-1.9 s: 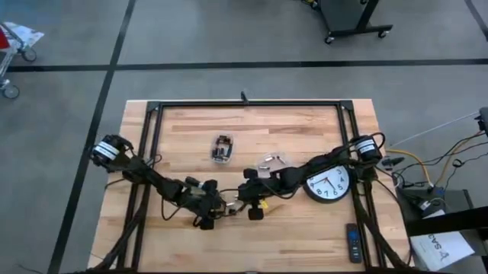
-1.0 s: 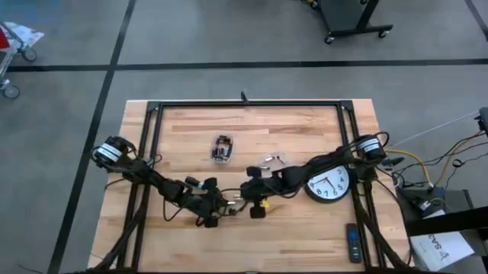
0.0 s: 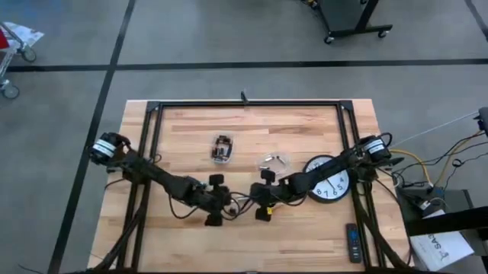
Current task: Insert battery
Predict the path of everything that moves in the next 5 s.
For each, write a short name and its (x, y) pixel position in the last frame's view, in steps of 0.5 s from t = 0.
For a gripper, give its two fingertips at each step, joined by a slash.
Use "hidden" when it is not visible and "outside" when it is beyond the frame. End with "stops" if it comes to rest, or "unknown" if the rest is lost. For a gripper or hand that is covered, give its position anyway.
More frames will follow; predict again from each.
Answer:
small battery: (233, 199) (235, 199) (238, 198) (240, 197) (241, 198) (242, 199) (242, 199) (241, 201) (241, 202) (244, 203) hidden
left gripper: (231, 197)/(230, 202) (234, 196)/(233, 201) (236, 195)/(236, 200) (239, 195)/(238, 199) (240, 195)/(239, 200) (241, 196)/(240, 201) (240, 196)/(239, 201) (238, 198)/(237, 202) (238, 199)/(237, 203) (242, 200)/(241, 205) (242, 201)/(242, 205)

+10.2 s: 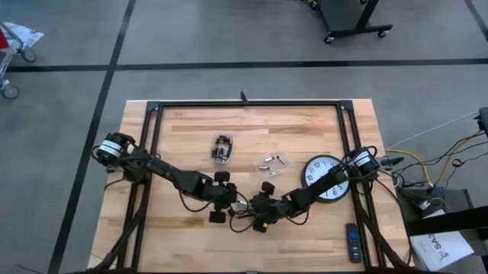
left gripper: (236, 201)/(235, 205) (236, 201)/(236, 205) (237, 201)/(237, 205) (238, 201)/(237, 205) (240, 202)/(239, 205) (241, 202)/(240, 205) (244, 203)/(243, 206) (247, 203)/(246, 207) (242, 203)/(241, 206) (232, 200)/(231, 204) (211, 191)/(210, 195)

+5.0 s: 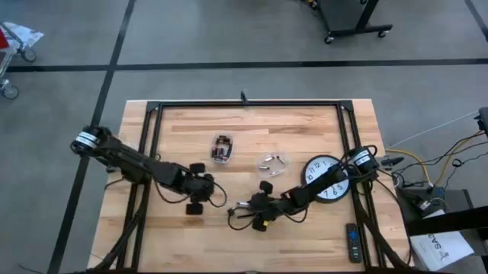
small silver flashlight: (244, 205) (240, 202) (237, 193) (237, 194) (237, 195) stops
left gripper: (211, 191)/(210, 195) (207, 189)/(207, 193) (209, 190)/(208, 194) (206, 187)/(205, 192) (208, 187)/(206, 193) (216, 189)/(213, 196) (222, 190)/(219, 199) (226, 190)/(223, 201) (230, 191)/(227, 202) (233, 192)/(230, 201) (234, 193)/(232, 201)
right gripper: (248, 201)/(246, 209) (244, 199)/(241, 206) (240, 190)/(236, 197) (240, 191)/(236, 198) (240, 192)/(236, 199) (239, 192)/(235, 199) (239, 193)/(235, 199) (240, 195)/(236, 201) (240, 195)/(237, 201) (237, 194)/(235, 201) (233, 193)/(232, 201)

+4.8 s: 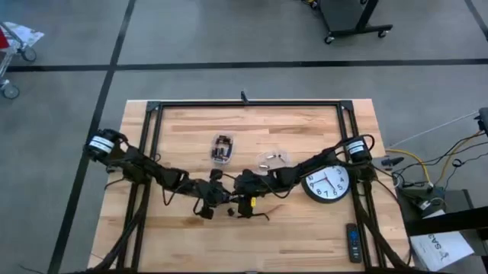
small silver flashlight: (234, 197) (234, 196) (237, 196) (236, 191) (227, 187) stops
left gripper: (234, 193)/(232, 201) (235, 193)/(233, 200) (238, 192)/(237, 199) (240, 186)/(239, 196) (233, 181)/(231, 191) (232, 179)/(230, 189) (231, 179)/(228, 189) (232, 182)/(230, 192) stops
right gripper: (234, 193)/(233, 201) (231, 192)/(232, 200) (237, 190)/(238, 201) (236, 194)/(236, 209) (232, 186)/(224, 200) (227, 179)/(218, 194) (225, 179)/(218, 192) (226, 182)/(220, 193) stops

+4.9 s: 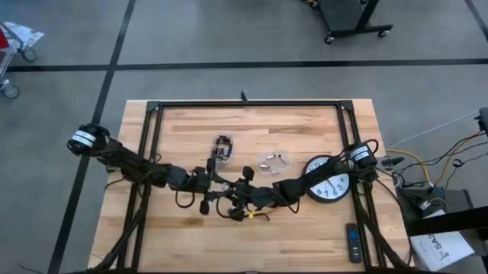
right gripper: (227, 184)/(223, 193) (228, 183)/(223, 193) (228, 183)/(223, 192) (229, 182)/(223, 191) (231, 200)/(230, 208) (230, 207)/(233, 215) stops

